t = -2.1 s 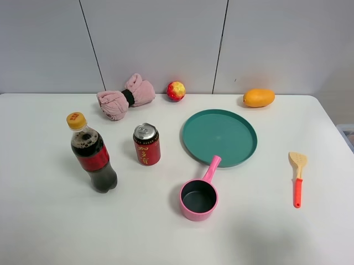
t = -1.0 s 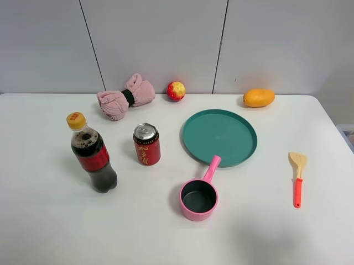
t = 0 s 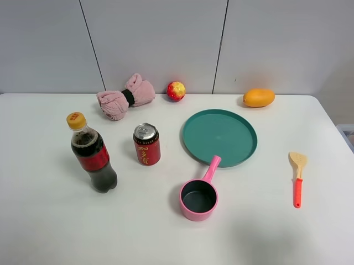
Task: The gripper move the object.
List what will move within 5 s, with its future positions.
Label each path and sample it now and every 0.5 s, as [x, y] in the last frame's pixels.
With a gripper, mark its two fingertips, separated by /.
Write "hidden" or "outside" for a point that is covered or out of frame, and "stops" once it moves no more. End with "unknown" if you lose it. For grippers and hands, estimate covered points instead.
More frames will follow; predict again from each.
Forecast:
red drink can: [147, 145] [147, 145] [147, 145] [147, 145] [147, 145] [147, 145] [147, 145] [147, 145] [146, 144] [151, 126] [167, 106]
black robot gripper: outside outside [122, 86]/[104, 79] [131, 97]/[113, 89] [146, 115]/[129, 106] [160, 134]/[144, 122] [160, 145]/[143, 131] [159, 157]/[143, 141] [157, 155]/[143, 144] [162, 136]/[148, 127] [178, 117]/[164, 108]

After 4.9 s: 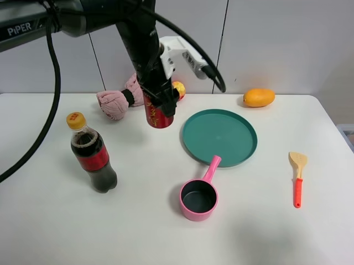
red drink can: [158, 105] [216, 114] [249, 141] [251, 167] [246, 182] [243, 182] stops
black robot gripper: [169, 115]/[155, 107] [229, 129]/[213, 117] [261, 164]/[245, 146] [256, 189]/[245, 170] [247, 203]/[239, 183] [244, 204]/[237, 184] [249, 203]/[234, 181] [257, 177]/[236, 154] [224, 94]/[203, 78] [124, 25]/[109, 16] [47, 15]/[31, 6]

